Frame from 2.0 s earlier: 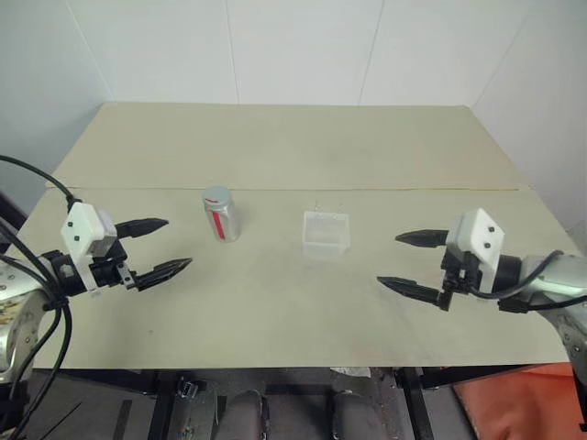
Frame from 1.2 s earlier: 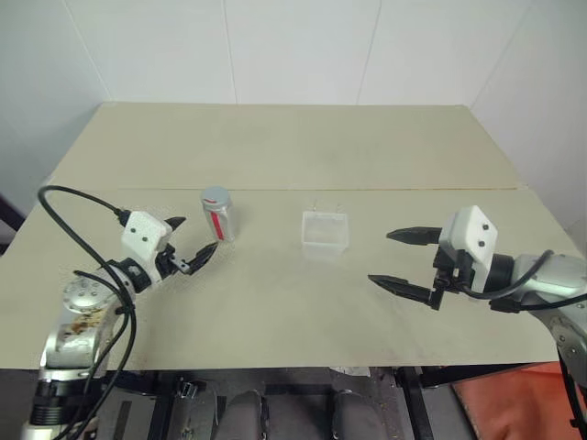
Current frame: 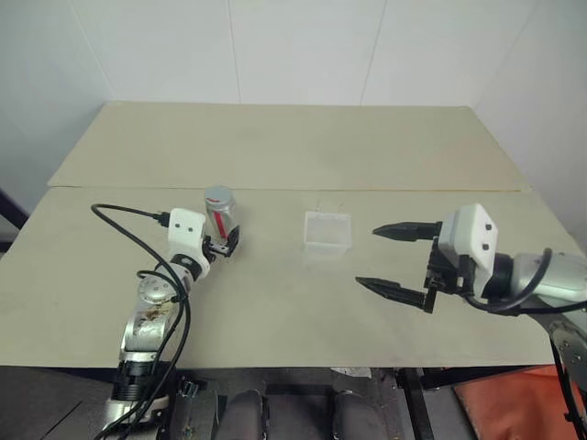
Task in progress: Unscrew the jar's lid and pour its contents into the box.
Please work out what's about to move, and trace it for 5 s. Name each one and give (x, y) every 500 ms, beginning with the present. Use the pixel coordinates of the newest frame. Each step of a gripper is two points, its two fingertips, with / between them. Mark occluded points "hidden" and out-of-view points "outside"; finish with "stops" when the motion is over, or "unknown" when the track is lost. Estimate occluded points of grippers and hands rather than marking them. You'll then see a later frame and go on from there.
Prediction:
silver jar with red stripe: (221, 218) (221, 218) (221, 218) (221, 218) (226, 217) (270, 217) (284, 222) stops
grey lid with red mark: (216, 196) (216, 196) (216, 196) (216, 196) (222, 195) (267, 194) (282, 199) stops
left gripper: (202, 214)/(239, 225) (206, 207)/(246, 216) (210, 203)/(250, 211) (209, 209)/(248, 217) (215, 209)/(245, 214) (270, 206)/(290, 228) (288, 213)/(303, 237) stops
right gripper: (372, 232)/(355, 279) (369, 231)/(352, 279) (366, 234)/(350, 282) (365, 235)/(349, 284) (364, 235)/(349, 284) (337, 181)/(305, 214) (299, 182)/(269, 212) (290, 185)/(264, 211) (285, 186)/(262, 212) stops

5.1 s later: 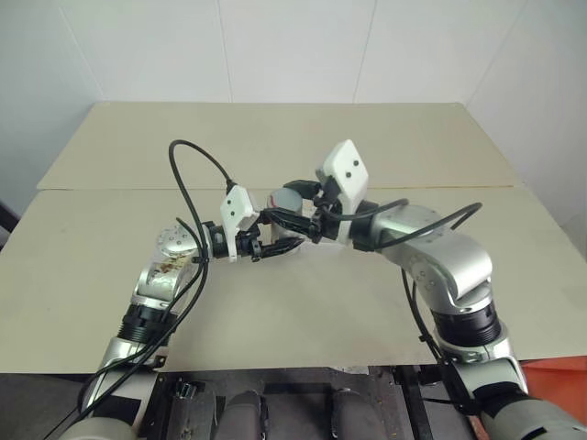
silver jar with red stripe: (286, 225) (296, 245) (295, 248) (290, 234) (291, 225) (291, 223) (291, 224) (294, 234) (298, 255) (299, 260) (294, 239)
grey lid with red mark: (285, 202) (300, 224) (298, 228) (291, 214) (291, 203) (291, 199) (292, 201) (297, 212) (301, 236) (303, 241) (295, 217)
left gripper: (290, 215)/(305, 239) (305, 236)/(312, 267) (304, 238)/(311, 269) (294, 224)/(308, 250) (290, 214)/(308, 236) (289, 212)/(307, 233) (290, 213)/(309, 235) (297, 224)/(314, 249) (305, 246)/(317, 277) (306, 251)/(317, 284) (297, 229)/(313, 255)
right gripper: (283, 186)/(263, 212) (290, 205)/(283, 239) (284, 210)/(286, 258) (298, 181)/(278, 220) (297, 180)/(265, 207) (301, 180)/(269, 203) (293, 185)/(269, 204) (293, 195)/(276, 222) (286, 218)/(286, 254) (285, 224)/(291, 262) (298, 195)/(287, 236)

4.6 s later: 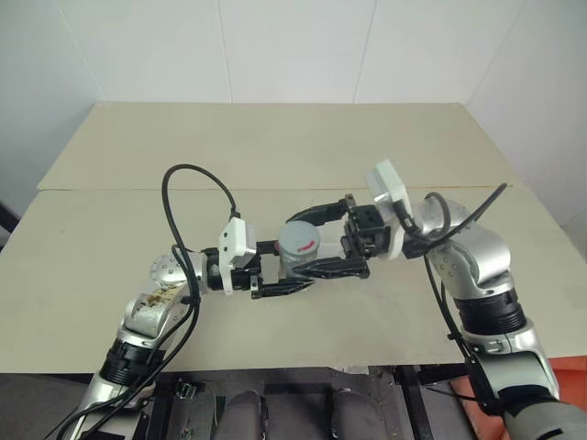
silver jar with red stripe: (297, 258) (293, 234) (294, 219) (294, 217) (293, 217) (295, 228) (297, 249) (296, 238) (295, 226) (295, 210) (295, 210)
grey lid with red mark: (299, 238) (294, 212) (294, 197) (295, 194) (294, 194) (296, 206) (300, 230) (298, 218) (297, 205) (297, 187) (297, 188)
left gripper: (305, 249)/(316, 281) (295, 224)/(313, 249) (291, 210)/(312, 230) (290, 208)/(311, 226) (290, 208)/(311, 226) (294, 218)/(313, 241) (301, 239)/(316, 269) (298, 228)/(316, 255) (294, 216)/(314, 239) (287, 202)/(311, 217) (287, 202)/(311, 217)
right gripper: (285, 222)/(292, 269) (302, 188)/(286, 228) (304, 176)/(275, 208) (303, 175)/(270, 201) (302, 176)/(271, 197) (296, 189)/(278, 213) (294, 210)/(291, 246) (303, 198)/(295, 237) (310, 185)/(293, 221) (316, 167)/(283, 194) (315, 166)/(281, 191)

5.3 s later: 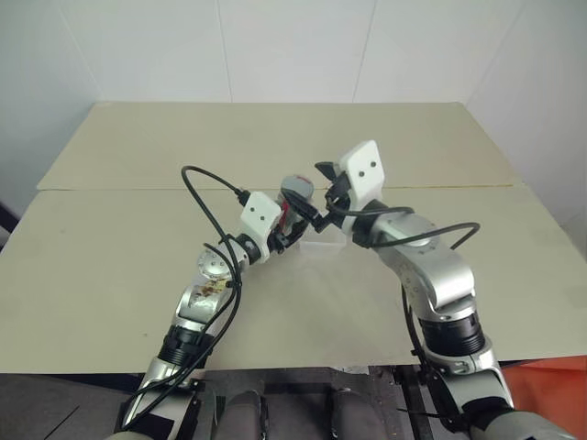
grey lid with red mark: (297, 188) (298, 186) (297, 185) (294, 183) stops
right gripper: (315, 164)/(281, 189) (308, 170)/(275, 193) (312, 167)/(278, 189) (313, 169)/(280, 190) (317, 167)/(284, 189) (324, 169)/(290, 191) (319, 165)/(285, 189) (307, 162)/(273, 187) (304, 162)/(270, 183) (304, 162)/(270, 184) (309, 163)/(275, 186)

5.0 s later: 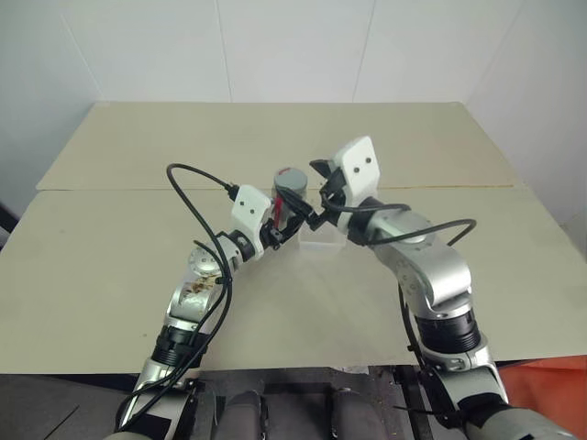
silver jar with red stripe: (288, 203) (287, 200) (284, 198) (286, 201) (288, 204) (291, 207) (291, 207) (291, 207) (291, 207) (290, 218) (288, 224)
grey lid with red mark: (291, 181) (290, 176) (285, 175) (287, 178) (290, 181) (293, 184) (292, 184) (292, 184) (292, 184) (294, 183) (321, 173)
left gripper: (282, 197)/(305, 213) (281, 192)/(305, 209) (280, 191)/(304, 207) (281, 193)/(305, 210) (283, 197)/(307, 213) (284, 200)/(308, 216) (284, 200)/(308, 216) (284, 200)/(309, 216) (284, 200)/(309, 216) (289, 211)/(310, 232) (290, 215)/(308, 238)
right gripper: (309, 163)/(275, 186) (316, 164)/(283, 189) (337, 162)/(302, 183) (327, 163)/(292, 186) (315, 164)/(282, 187) (304, 164)/(271, 188) (300, 165)/(271, 187) (296, 165)/(271, 185) (293, 166)/(271, 184) (293, 166)/(273, 187) (320, 154)/(301, 176)

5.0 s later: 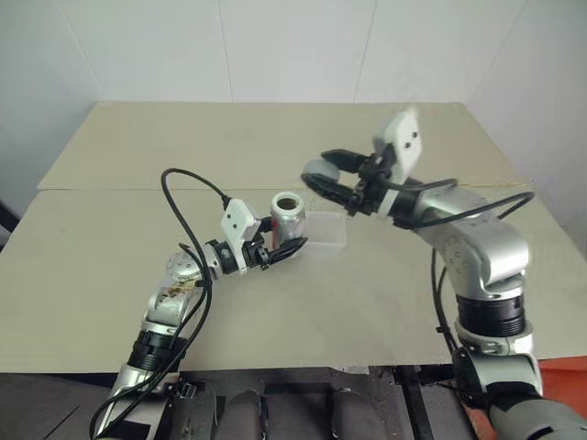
silver jar with red stripe: (288, 224) (285, 216) (281, 209) (277, 208) (272, 202) (281, 186) (294, 165) (314, 154) (309, 164) (296, 168) (283, 172)
grey lid with red mark: (321, 173) (349, 198) (376, 223) (382, 228) (382, 228) (385, 229) (390, 230) stops
left gripper: (290, 215)/(308, 238) (287, 208)/(305, 230) (283, 200)/(302, 222) (279, 200)/(298, 221) (276, 194)/(293, 216) (283, 182)/(294, 188) (293, 169)/(299, 147) (316, 152)/(331, 131) (308, 163)/(325, 157) (291, 165)/(309, 171) (274, 166)/(294, 185)
right gripper: (320, 154)/(301, 176) (353, 186)/(332, 198) (386, 217)/(363, 219) (400, 219)/(365, 218) (387, 211)/(357, 229) (381, 213)/(356, 239) (376, 217)/(357, 247) (385, 224)/(368, 256) (384, 222)/(366, 254) (382, 221)/(363, 252) (380, 220)/(360, 251)

